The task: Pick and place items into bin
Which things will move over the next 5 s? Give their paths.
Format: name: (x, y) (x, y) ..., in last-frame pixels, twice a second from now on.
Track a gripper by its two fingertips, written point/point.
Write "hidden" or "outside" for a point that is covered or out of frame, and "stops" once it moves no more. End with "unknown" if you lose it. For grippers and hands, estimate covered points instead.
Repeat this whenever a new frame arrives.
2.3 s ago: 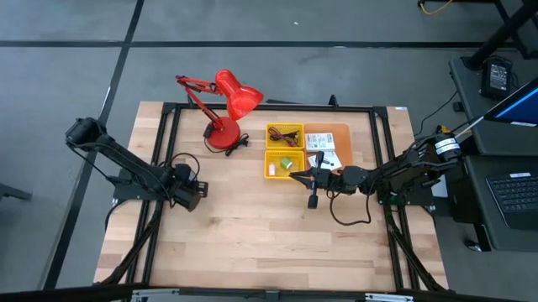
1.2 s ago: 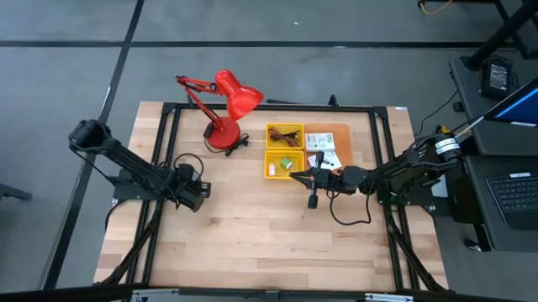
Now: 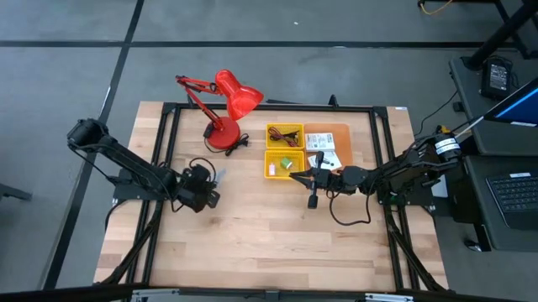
small clear plastic packet: (218, 178) (232, 185) (247, 192) (255, 190) (262, 184) (271, 171) (289, 157) (293, 142) (292, 140) stops
robot's left gripper: (214, 185)/(215, 185) (235, 191)/(235, 192) (246, 196)/(245, 197) (251, 184)/(251, 185) (261, 187)/(261, 188) (268, 172)/(268, 173) (282, 161)/(282, 162) (290, 145)/(290, 146) (283, 137)/(283, 138) stops
robot's right gripper: (290, 175)/(290, 174) (290, 175)/(290, 174) (290, 173)/(290, 173) (290, 173)/(290, 172) (290, 174)/(290, 174) (299, 186)/(299, 186) stops

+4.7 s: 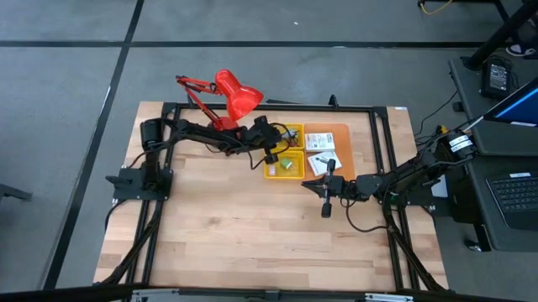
robot's left gripper: (280, 137)/(280, 138) (281, 135)/(282, 139) (283, 144)/(284, 147) (259, 160)/(259, 160) (231, 152)/(231, 152) (220, 153)/(220, 153) (218, 154)/(218, 154) (217, 155)/(217, 155) (212, 153)/(212, 153) stops
robot's right gripper: (302, 184)/(302, 184) (302, 184)/(302, 184) (302, 185)/(302, 185) (302, 186)/(302, 186) (302, 181)/(302, 181) (315, 172)/(315, 172) (331, 172)/(331, 171) (337, 172)/(337, 172) (337, 175)/(337, 175) (337, 180)/(337, 179) (336, 181)/(336, 181)

